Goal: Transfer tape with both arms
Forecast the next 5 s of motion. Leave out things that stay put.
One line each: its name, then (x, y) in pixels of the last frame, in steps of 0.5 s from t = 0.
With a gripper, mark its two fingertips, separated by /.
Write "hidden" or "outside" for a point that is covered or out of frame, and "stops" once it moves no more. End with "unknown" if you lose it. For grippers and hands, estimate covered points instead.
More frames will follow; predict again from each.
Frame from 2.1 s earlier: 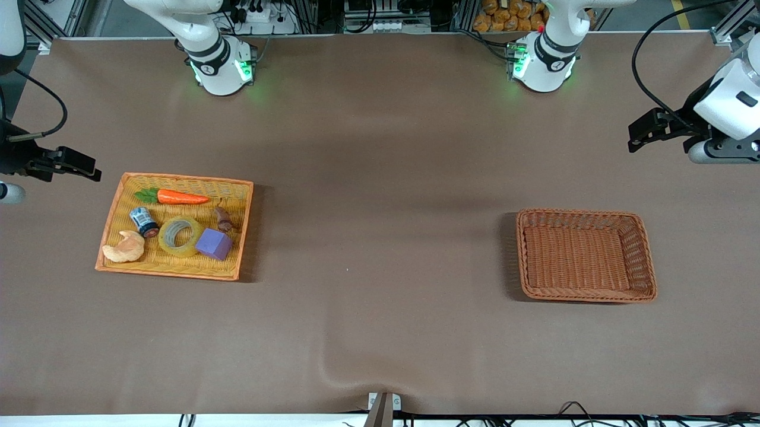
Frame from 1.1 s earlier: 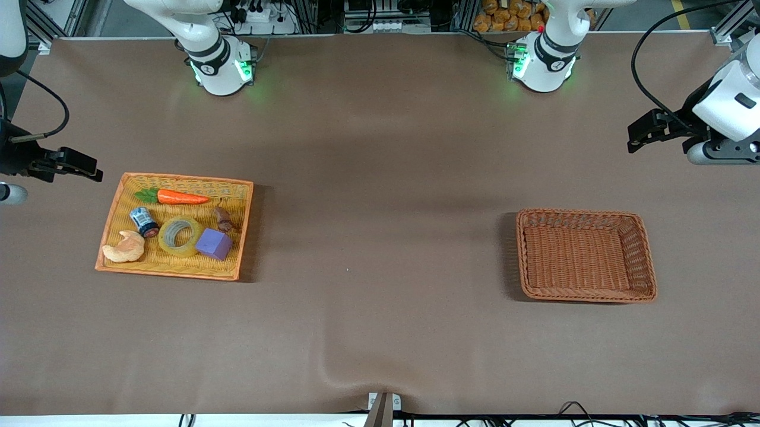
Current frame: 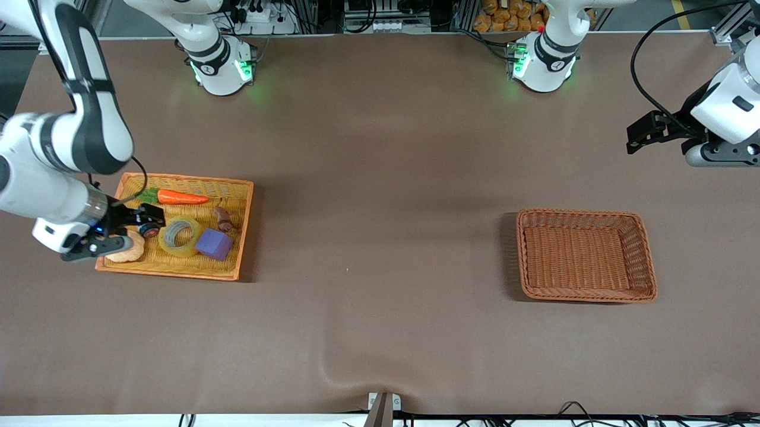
yellow tape roll: (180, 236) (180, 236) (180, 236) (197, 237) (215, 239) (239, 239) (302, 234) (364, 229) (375, 228) stops
robot's left gripper: (630, 150)/(680, 150) (630, 150)/(680, 151) (629, 152)/(678, 152) (626, 152)/(673, 151) (619, 148)/(664, 147) (618, 146)/(663, 144) (618, 178)/(661, 176) (588, 203)/(626, 199) (545, 213)/(582, 208) (459, 218)/(495, 209) (398, 223)/(430, 214)
robot's right gripper: (128, 233)/(163, 223) (160, 239)/(187, 221) (174, 235)/(196, 219) (185, 227)/(191, 223) (166, 231)/(173, 225) (262, 217)/(270, 212) (364, 221)/(372, 219) (392, 223)/(399, 222) (369, 231)/(397, 225) (287, 232)/(329, 227) (185, 216)/(228, 217)

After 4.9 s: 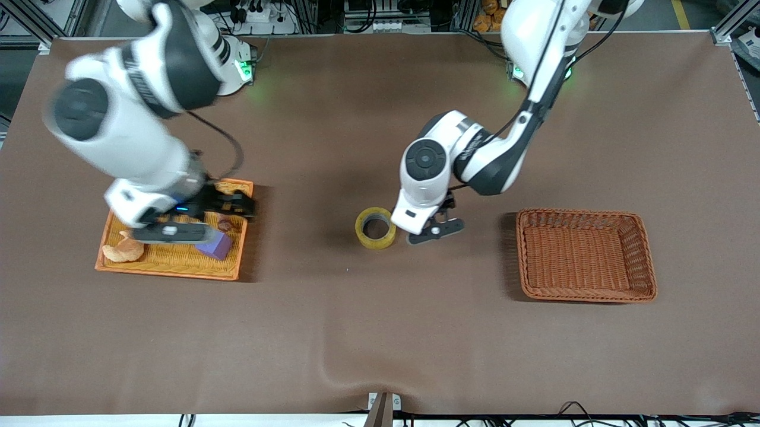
yellow tape roll: (375, 228) (375, 228) (375, 228) (375, 229) (378, 232) (384, 236) (391, 240) (422, 241) (515, 253) (569, 251) (573, 255)
robot's left gripper: (407, 221)/(440, 211) (377, 222)/(408, 215) (380, 222)/(411, 221) (376, 225)/(407, 224) (380, 225)/(400, 224) (389, 229)/(396, 228) (397, 236)/(404, 235) (436, 238)/(443, 235) (529, 251)/(536, 246) (582, 246)/(589, 242) (584, 250)/(591, 246)
robot's right gripper: (207, 218)/(249, 218) (104, 211)/(146, 211) (48, 193)/(91, 192) (40, 169)/(85, 167) (47, 155)/(93, 152) (43, 158)/(89, 156) (47, 161)/(92, 160) (51, 160)/(95, 159) (45, 159)/(89, 158) stops

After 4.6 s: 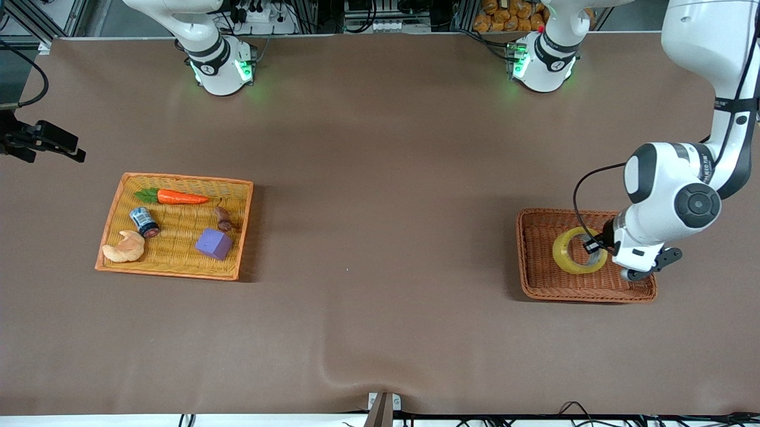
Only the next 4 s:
robot's left gripper: (589, 246)/(596, 242) (581, 253)/(590, 248) (577, 261)/(605, 247) (591, 255)/(627, 248) (604, 221)/(648, 217) (623, 170)/(671, 170) (639, 149)/(689, 151) stops
robot's right gripper: (36, 158)/(82, 158) (39, 161)/(84, 161) (37, 160)/(82, 161) (39, 160)/(83, 161) (45, 165)/(89, 165) (47, 170)/(90, 171) (45, 170)/(89, 170) (43, 169)/(86, 172) (39, 169)/(83, 172)

